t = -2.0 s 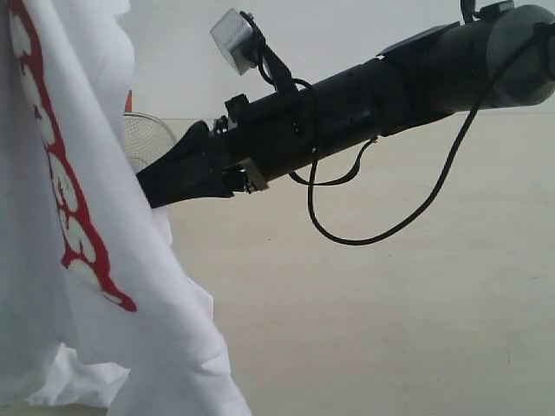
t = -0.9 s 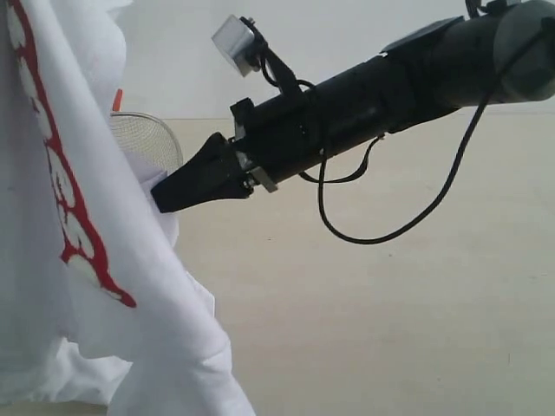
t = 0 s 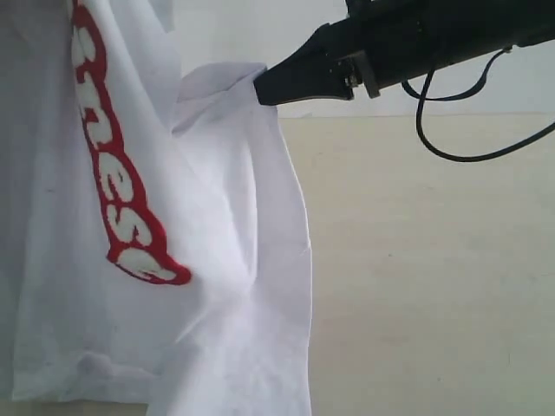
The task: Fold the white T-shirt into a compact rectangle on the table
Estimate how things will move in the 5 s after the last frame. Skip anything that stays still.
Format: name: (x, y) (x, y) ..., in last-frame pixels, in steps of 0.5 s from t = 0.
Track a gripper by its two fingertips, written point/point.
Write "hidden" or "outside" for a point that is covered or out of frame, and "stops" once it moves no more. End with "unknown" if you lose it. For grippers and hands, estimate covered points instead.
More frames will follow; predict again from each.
white T-shirt with red lettering: (146, 224) (149, 217) (153, 215) (163, 211) (215, 191) (217, 229) (214, 234) (214, 234) (214, 234) (214, 234) (251, 231)
robot's left gripper: outside outside outside outside outside/(167, 4) outside outside outside outside outside outside
robot's right gripper: (256, 93)/(256, 93) (262, 90)/(263, 90) (274, 93)/(274, 93) (300, 88)/(300, 88) (377, 26)/(378, 26) (381, 18)/(417, 24) (387, 165)/(388, 165) (369, 225)/(369, 225) (372, 265)/(372, 265) (427, 257)/(427, 257) (499, 222)/(499, 222)

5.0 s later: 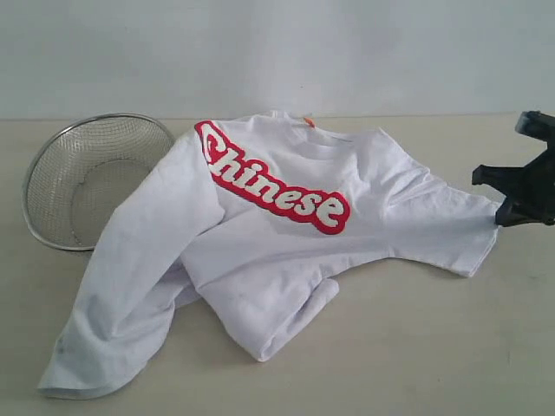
white T-shirt with red lettering: (251, 231) (251, 231) (251, 231) (251, 231) (251, 231) (251, 231) (251, 231) (259, 231) (282, 231) (313, 232) (319, 232)
robot's left gripper: outside outside outside outside (31, 177)/(28, 182) (51, 228)/(49, 233) (52, 211)/(51, 215) (52, 207)/(51, 211) (51, 188)/(50, 192) (54, 182)/(54, 186) (80, 183)/(80, 186)
robot's right gripper: (499, 222)/(499, 222) (473, 167)/(473, 167) (407, 179)/(407, 180) (388, 186)/(388, 187) (359, 271)/(388, 273) (377, 223)/(377, 223) (432, 234)/(433, 234) (434, 236)/(434, 236) (495, 226)/(495, 226) (515, 222)/(515, 222) (487, 192)/(487, 192)

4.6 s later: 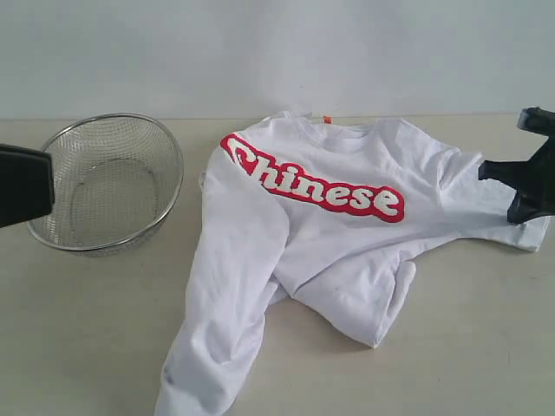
white T-shirt with red lettering: (319, 232) (319, 232) (319, 232) (319, 232) (319, 232) (319, 232) (319, 232) (325, 239) (331, 250) (334, 255) (335, 258)
robot's left gripper: (62, 182)/(61, 185) (80, 183)/(80, 186) (79, 214)/(78, 219) (79, 215)/(78, 220) (79, 215)/(78, 220) (79, 215)/(78, 220) (79, 215)/(78, 220) (79, 221)/(78, 226) (79, 221)/(78, 226) (79, 221)/(78, 226) (79, 231)/(78, 236)
robot's right gripper: (513, 218)/(513, 218) (457, 218)/(457, 218) (385, 263)/(421, 264) (401, 276)/(426, 276) (400, 281)/(424, 282) (396, 279)/(420, 281) (390, 282)/(397, 282) (426, 298)/(427, 298) (472, 364)/(472, 364) (459, 400)/(459, 400) (472, 402)/(473, 402)

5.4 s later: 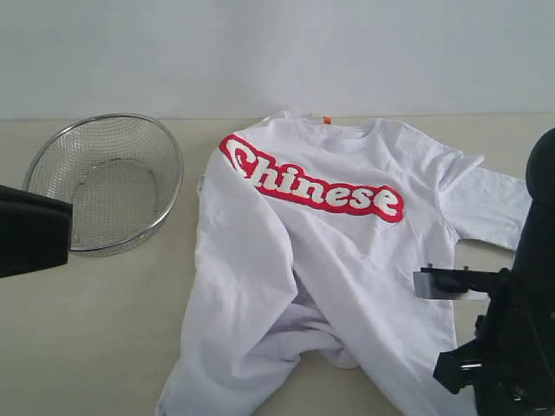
white T-shirt with red lettering: (335, 262) (336, 267) (337, 269) (337, 269) (341, 268) (357, 267) (375, 266) stops
robot's left gripper: (79, 232)/(78, 237) (79, 235)/(78, 240) (79, 235)/(78, 240) (79, 235)/(78, 240) (79, 235)/(78, 240) (79, 235)/(78, 240) (79, 238)/(78, 243) (78, 247)/(77, 252) (99, 261)/(99, 266) stops
robot's right gripper: outside outside outside (508, 246)/(508, 246) (439, 210)/(439, 210) (475, 205)/(475, 205) (489, 194)/(489, 194) (444, 152)/(444, 152) (460, 329)/(460, 329) (482, 357)/(482, 357) (495, 345)/(495, 345)

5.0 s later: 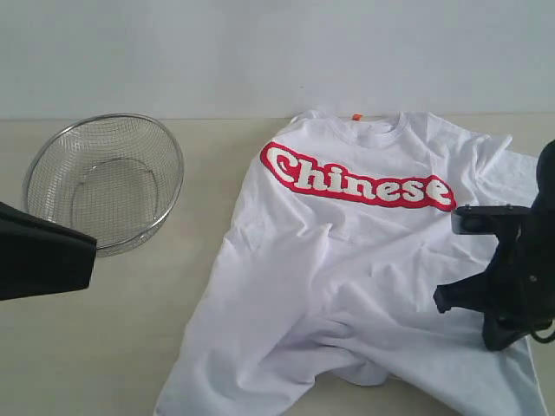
robot's left gripper: (98, 263)/(98, 267) (98, 263)/(98, 267) (122, 297)/(123, 300) (184, 385)/(185, 387) outside (204, 414)/(206, 414) (201, 414)/outside (201, 414)/outside (201, 414)/outside outside outside
robot's right gripper: (495, 345)/(495, 345) (532, 313)/(532, 313) (458, 308)/(458, 308) outside outside outside (510, 388)/(511, 388) (517, 391)/(517, 390) (544, 409)/(545, 409) outside (541, 413)/(541, 413)

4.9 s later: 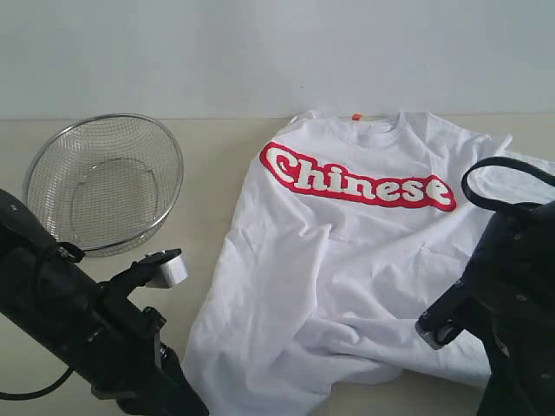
white T-shirt with red lettering: (378, 264) (378, 264) (378, 264) (378, 265) (379, 269) (380, 273) (380, 276) (375, 281) (369, 284) stops
robot's right gripper: outside (541, 410)/(541, 410) outside outside outside (462, 379)/(463, 379) (402, 323)/(402, 323) (403, 320)/(403, 320) (443, 350)/(443, 350) (457, 351)/(457, 351) (454, 336)/(454, 336)

